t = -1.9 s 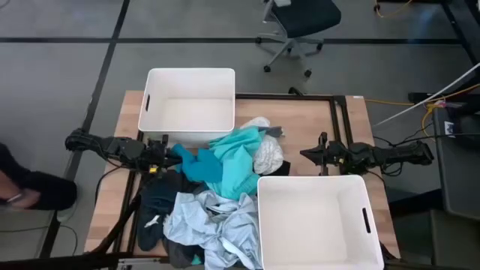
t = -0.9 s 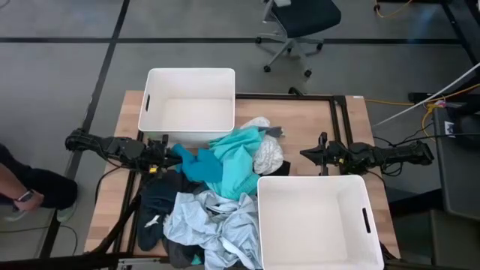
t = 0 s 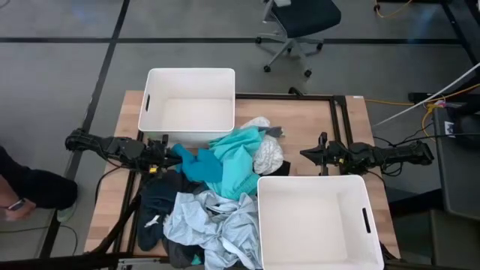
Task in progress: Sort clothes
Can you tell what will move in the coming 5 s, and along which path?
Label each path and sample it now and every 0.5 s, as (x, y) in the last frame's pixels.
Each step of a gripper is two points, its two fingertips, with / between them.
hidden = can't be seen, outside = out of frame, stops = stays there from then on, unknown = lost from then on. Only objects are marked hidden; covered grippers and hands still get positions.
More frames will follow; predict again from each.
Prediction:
robot's left gripper: (186, 160)/(186, 161) (186, 160)/(186, 161) (186, 159)/(186, 159) (183, 153)/(183, 153) (183, 151)/(183, 152) stops
robot's right gripper: (300, 154)/(300, 154) (300, 154)/(300, 154) (300, 154)/(300, 154) (309, 148)/(309, 147) (283, 148)/(283, 148) (242, 147)/(242, 147) (234, 163)/(234, 152) (237, 166)/(237, 152) (232, 171)/(232, 158) (237, 173)/(238, 160) (236, 171)/(237, 159)

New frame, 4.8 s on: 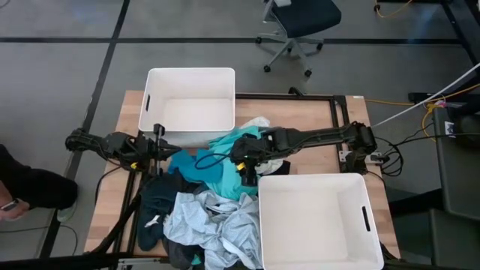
turquoise garment: (235, 162) (235, 162) (235, 162) (235, 161) (233, 156) (229, 145) (223, 120) (217, 97) (212, 81) (211, 94) (209, 107)
robot's right gripper: (237, 172)/(237, 160) (233, 168)/(234, 156) (238, 159)/(240, 148) (237, 152)/(237, 151) (234, 138)/(234, 138) (233, 109)/(233, 108) (226, 56)/(227, 55) (237, 7)/(238, 6) (203, 37)/(204, 36) (207, 87)/(208, 85) (208, 102)/(210, 93)

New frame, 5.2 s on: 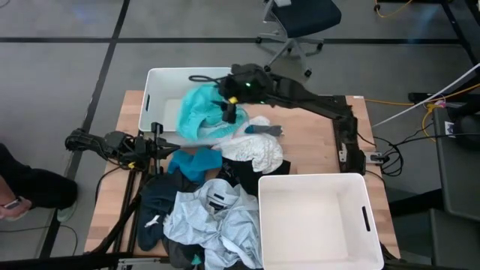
teal blue cloth: (194, 164) (194, 164) (194, 164) (194, 164) (194, 164) (196, 162) (197, 152) (198, 134) (201, 120) (203, 106) (204, 104)
robot's right gripper: (212, 103)/(215, 88) (227, 154)/(227, 138) (205, 172)/(205, 157) (201, 169)/(201, 158) (201, 170)/(201, 163) (202, 164)/(202, 164) (199, 145)/(199, 145) (203, 101)/(203, 101) (215, 63)/(215, 62) (208, 87)/(208, 86) (219, 111)/(223, 100)

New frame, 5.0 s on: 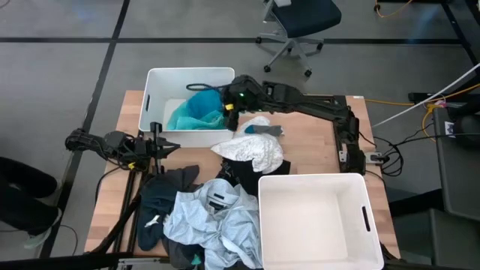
white garment: (257, 147) (257, 147) (257, 147) (256, 147) (255, 146) (250, 144) (244, 140) (247, 128) (267, 130) (299, 157) (318, 174)
gray sock with teal toe: (265, 130) hidden hidden hidden (263, 130) (259, 125) (257, 112) (259, 100) hidden (275, 123) (275, 123)
black garment: (240, 174) (240, 174) (240, 174) (240, 174) (240, 174) (238, 170) (231, 171) (224, 178) stops
robot's right gripper: (219, 111)/(223, 100) (246, 149)/(248, 136) (243, 157)/(246, 145) (242, 157)/(244, 146) (243, 151)/(244, 145) (239, 138)/(239, 138) (244, 113)/(244, 112) (254, 87)/(255, 87) (286, 82)/(286, 81) (323, 118)/(323, 116) (339, 140)/(340, 139)

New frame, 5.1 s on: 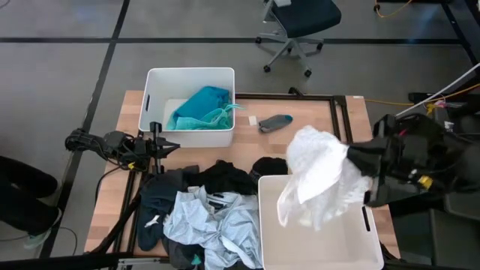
white garment: (322, 178) (287, 200) (283, 201) (287, 210) (286, 212) (286, 216) (288, 220) (290, 224) stops
robot's right gripper: (335, 147)/(335, 146) (305, 186)/(305, 185) (288, 199)/(288, 198) (289, 190)/(289, 190) (285, 198)/(288, 190) (283, 191)/(287, 179) (257, 163)/(260, 150) (246, 162)/(248, 149) (227, 164)/(229, 151) (227, 176)/(228, 165) (232, 179)/(232, 168)

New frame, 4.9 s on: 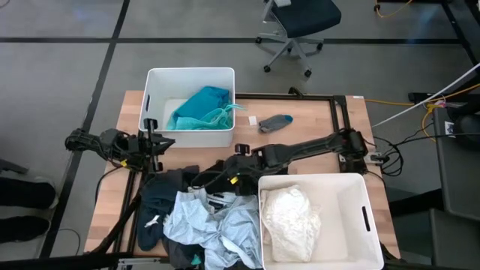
black garment: (224, 178) (224, 178) (225, 177) (227, 171) (235, 160) (253, 146) (265, 135) (272, 156) (279, 177) (285, 196) (282, 206)
robot's right gripper: (231, 178)/(232, 167) (231, 179)/(231, 169) (231, 174)/(231, 174) (232, 163)/(232, 163) (239, 144)/(239, 144) (254, 124)/(255, 123) (278, 103)/(278, 103) (309, 128)/(309, 127) (308, 166)/(308, 166) (288, 183)/(288, 183) (288, 194)/(288, 194)

